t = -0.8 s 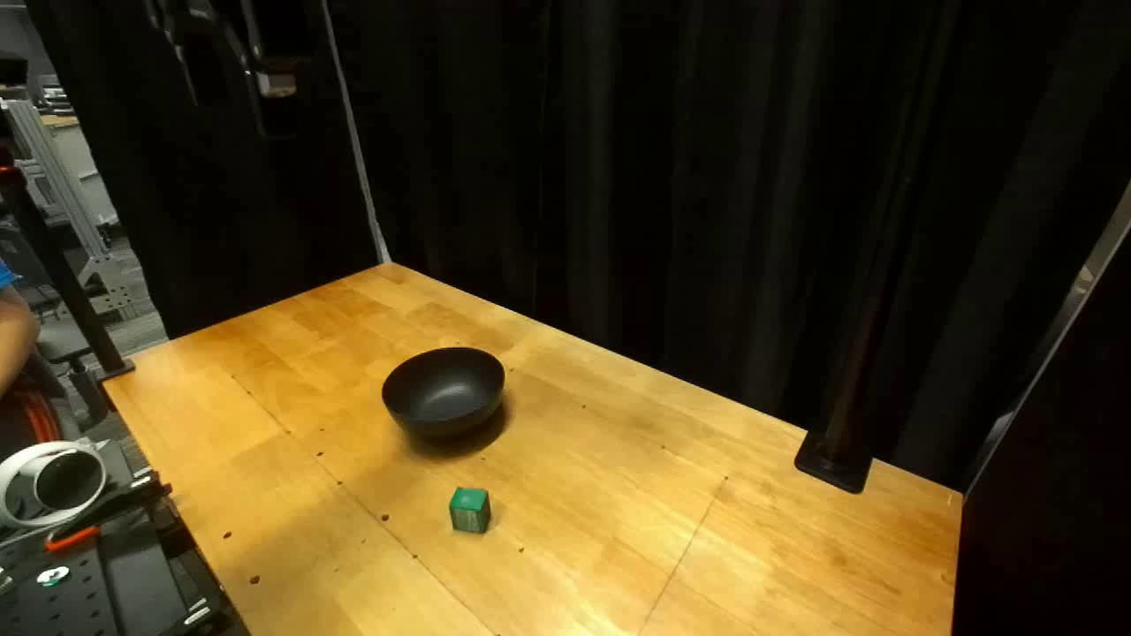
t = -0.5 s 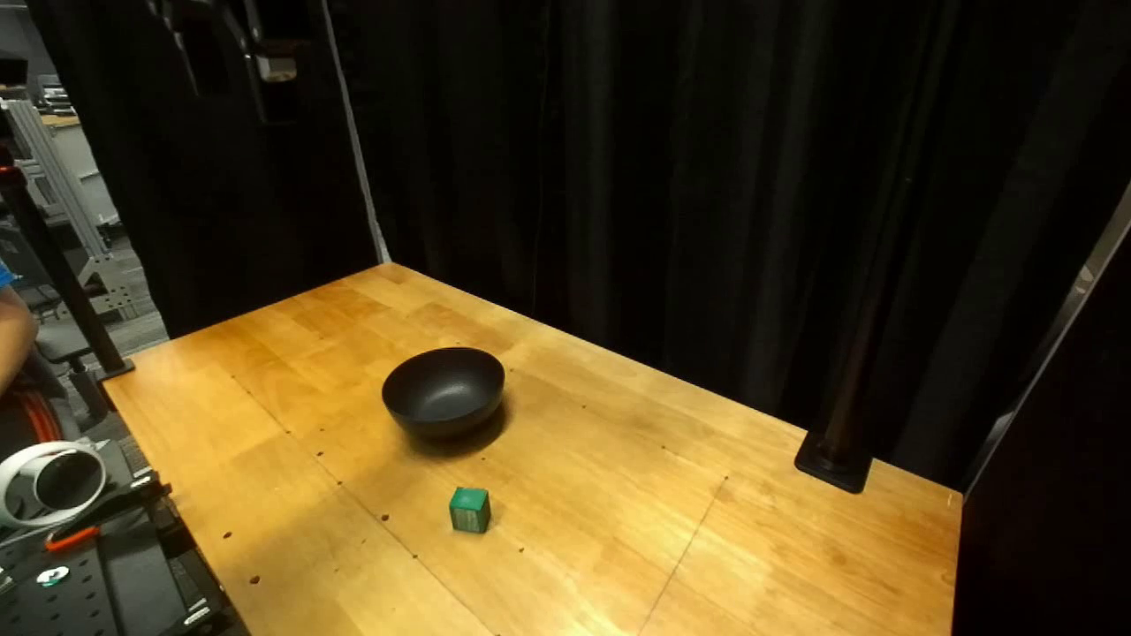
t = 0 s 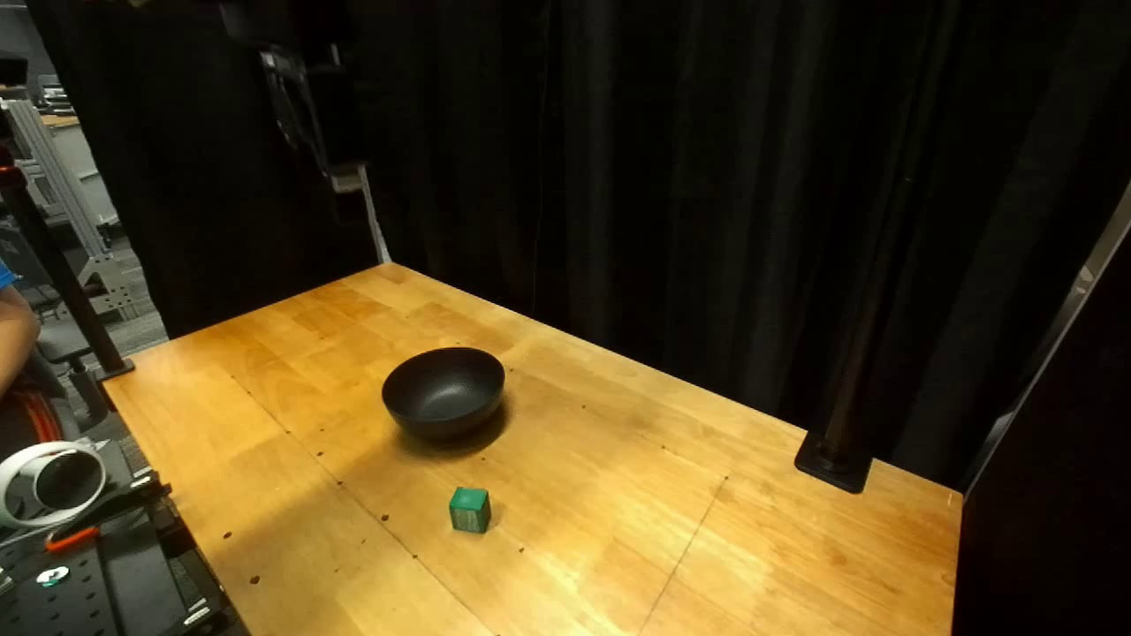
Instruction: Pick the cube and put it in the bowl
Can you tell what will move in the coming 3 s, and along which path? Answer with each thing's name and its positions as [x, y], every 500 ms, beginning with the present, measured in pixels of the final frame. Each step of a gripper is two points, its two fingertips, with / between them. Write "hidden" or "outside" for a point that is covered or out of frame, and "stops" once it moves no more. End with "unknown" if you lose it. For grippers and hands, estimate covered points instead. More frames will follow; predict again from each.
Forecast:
green cube: [470, 511] [470, 511] [470, 511] [470, 511] [473, 491] [476, 470] [479, 449]
robot gripper: [352, 221]/[308, 180] [373, 368]/[379, 309] [403, 465]/[421, 405] [441, 494]/[460, 439] [452, 485]/[470, 441] [461, 473]/[477, 439] [470, 461]/[484, 438]

